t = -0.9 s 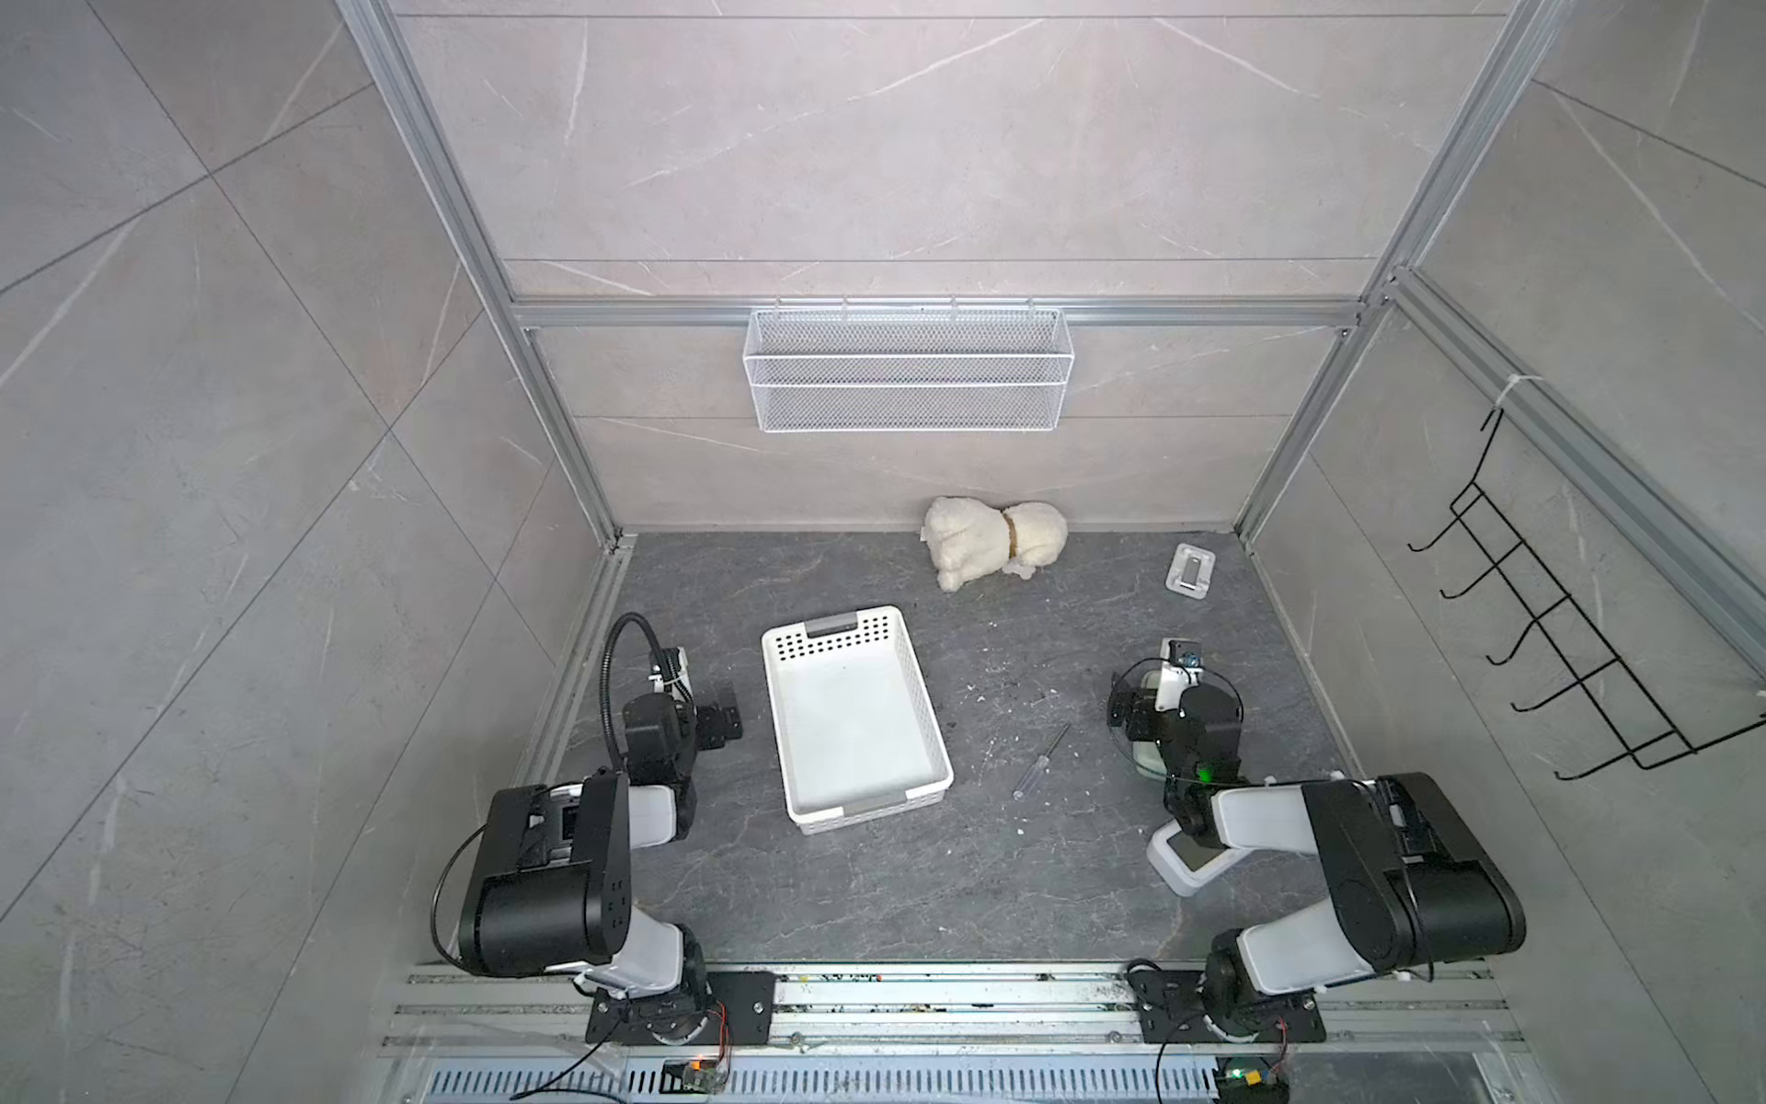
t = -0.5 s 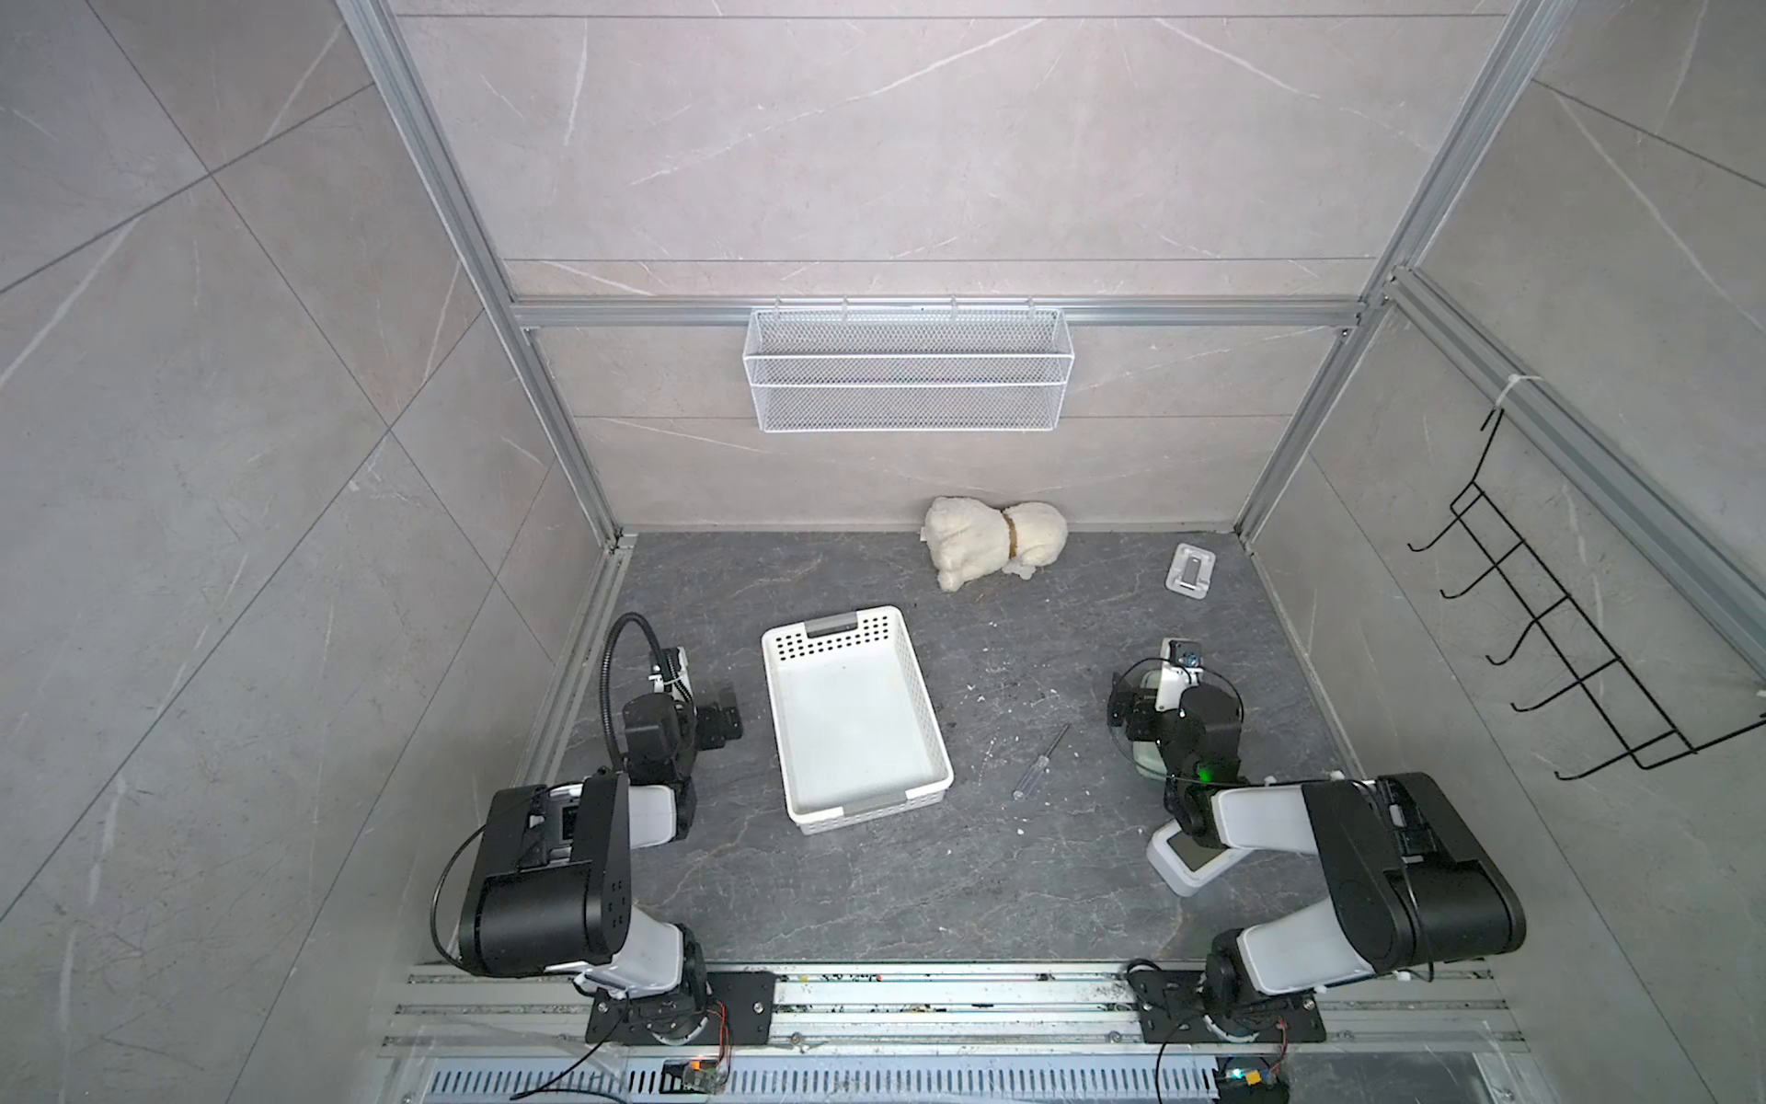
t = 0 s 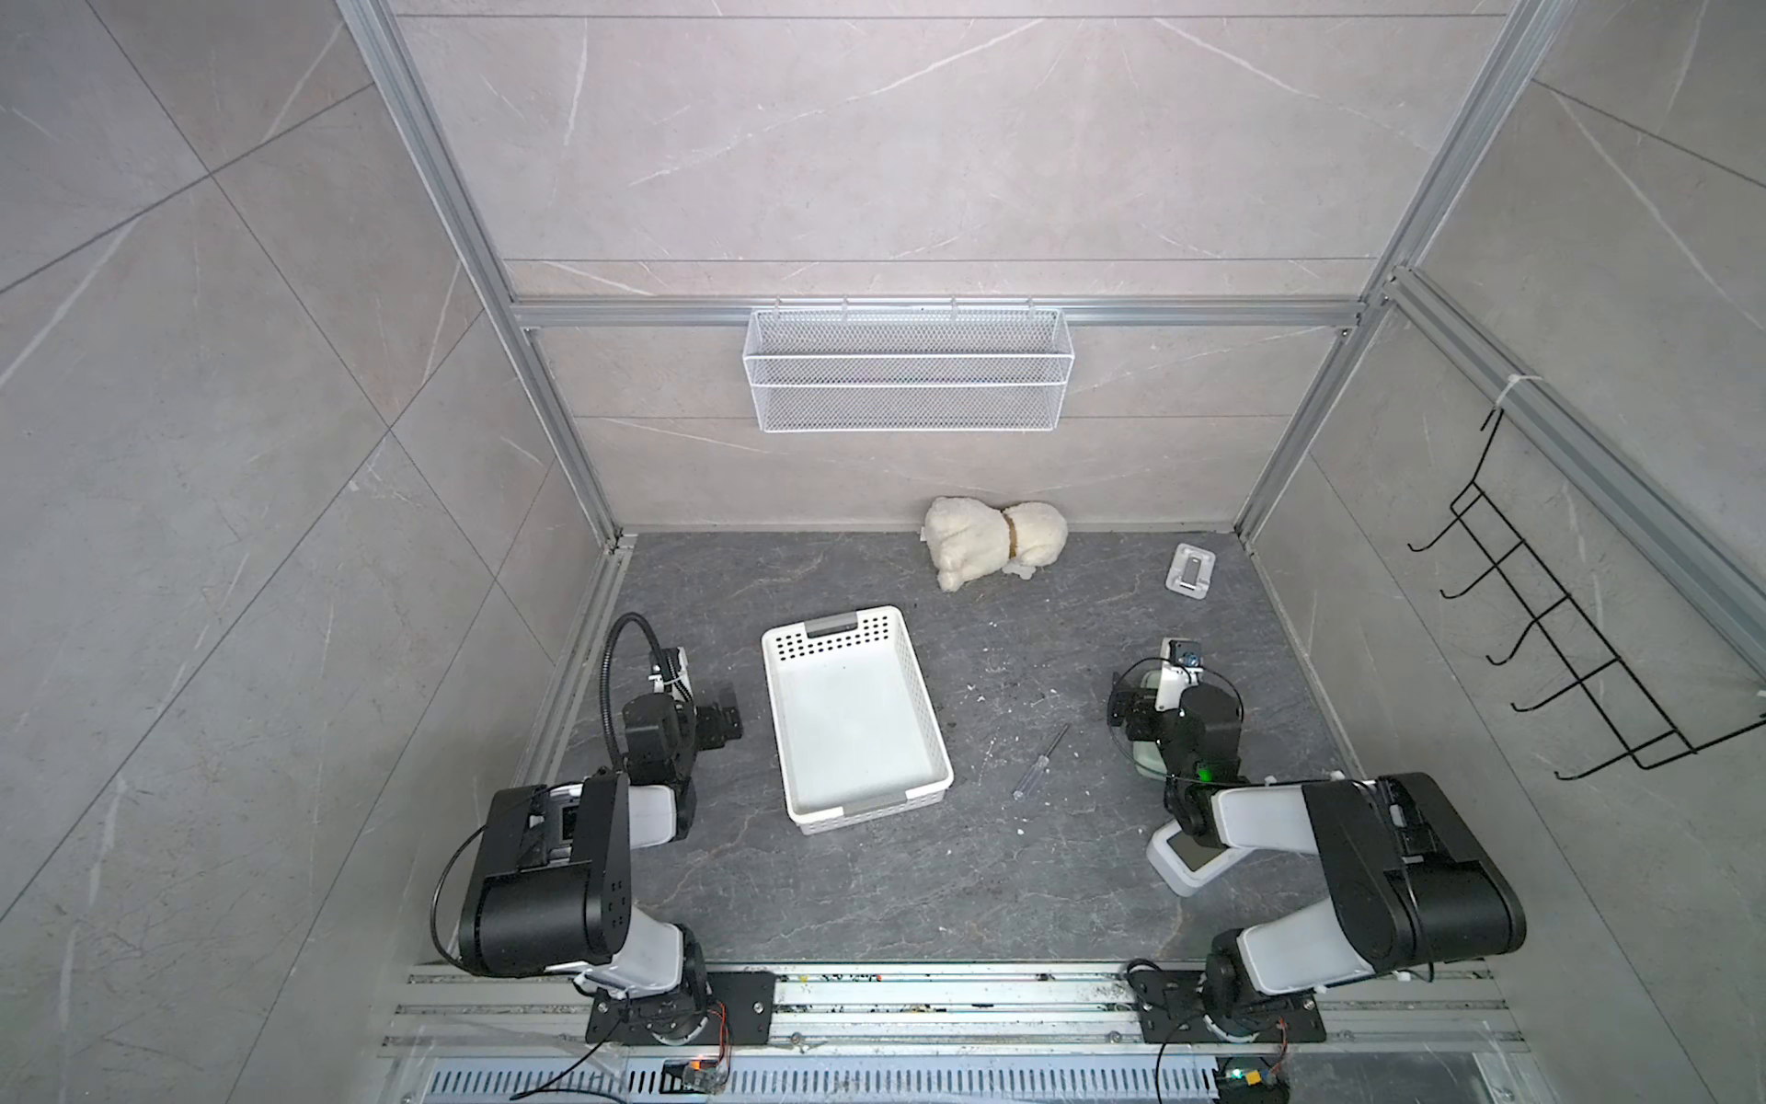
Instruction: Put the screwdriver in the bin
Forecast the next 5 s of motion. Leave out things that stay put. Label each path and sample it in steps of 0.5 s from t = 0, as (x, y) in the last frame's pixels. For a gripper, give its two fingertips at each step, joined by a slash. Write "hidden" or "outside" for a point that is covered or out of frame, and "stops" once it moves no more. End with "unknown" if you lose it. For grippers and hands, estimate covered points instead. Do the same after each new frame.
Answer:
left gripper: (740, 731)/(737, 709) (731, 704)/(728, 679) (795, 747)/(779, 733) (858, 789)/(830, 786) (857, 795)/(831, 793) (851, 803)/(826, 800) (827, 816)/(804, 814) (803, 829)/(782, 828) (782, 840)/(763, 840) stops
right gripper: (1112, 693)/(1109, 720) (1134, 621)/(1129, 660) (1073, 689)/(1067, 726) (1013, 756)/(1004, 792) (1011, 755)/(1003, 783) (998, 748)/(991, 771) (939, 719)/(939, 746) (881, 691)/(886, 721) (826, 673)/(838, 706) (808, 683)/(823, 717) (800, 686)/(816, 721)

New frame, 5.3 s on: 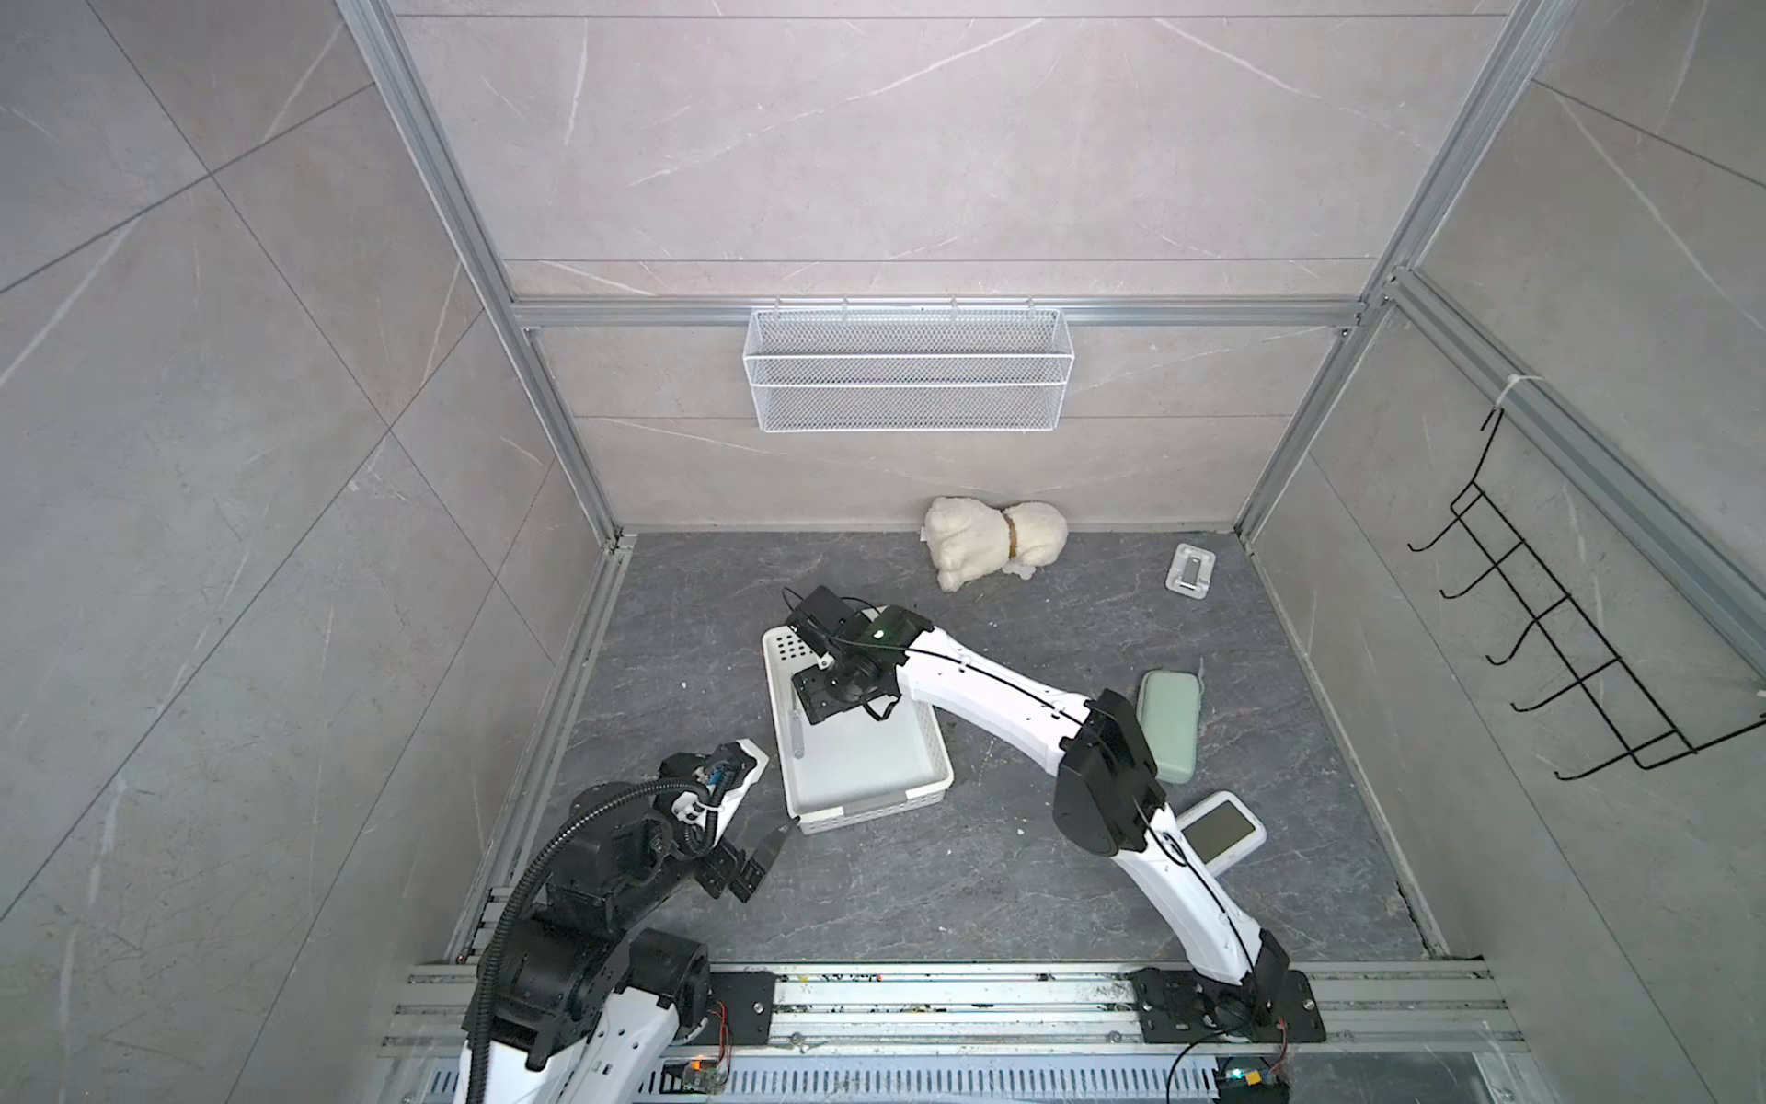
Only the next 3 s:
left gripper: (784, 834)/(764, 834) (773, 779)/(760, 769) (736, 756)/(732, 724) (735, 747)/(729, 719) (743, 739)/(738, 716) stops
right gripper: (795, 687)/(811, 723) (889, 663)/(901, 704) (1018, 673)/(1025, 710) (1078, 704)/(1084, 733) (1104, 699)/(1103, 725) stops

